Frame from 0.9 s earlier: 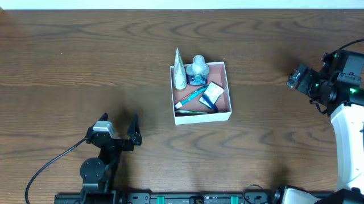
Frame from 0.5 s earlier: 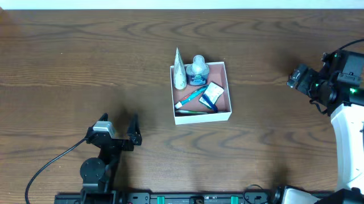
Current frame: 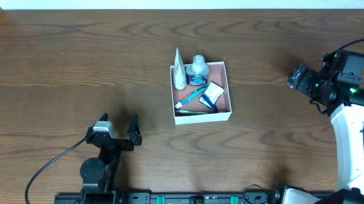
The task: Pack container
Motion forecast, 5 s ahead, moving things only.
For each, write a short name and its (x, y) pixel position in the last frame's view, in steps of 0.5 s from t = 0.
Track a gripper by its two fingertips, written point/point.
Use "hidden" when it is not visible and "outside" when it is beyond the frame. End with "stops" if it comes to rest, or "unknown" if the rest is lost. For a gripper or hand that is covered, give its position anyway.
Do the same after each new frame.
robot's right gripper: (292, 74)/(317, 89) (278, 71)/(310, 78) (290, 85)/(328, 85) (273, 107)/(306, 104) (261, 114)/(293, 108) (259, 117)/(291, 111) (263, 116)/(294, 111) stops

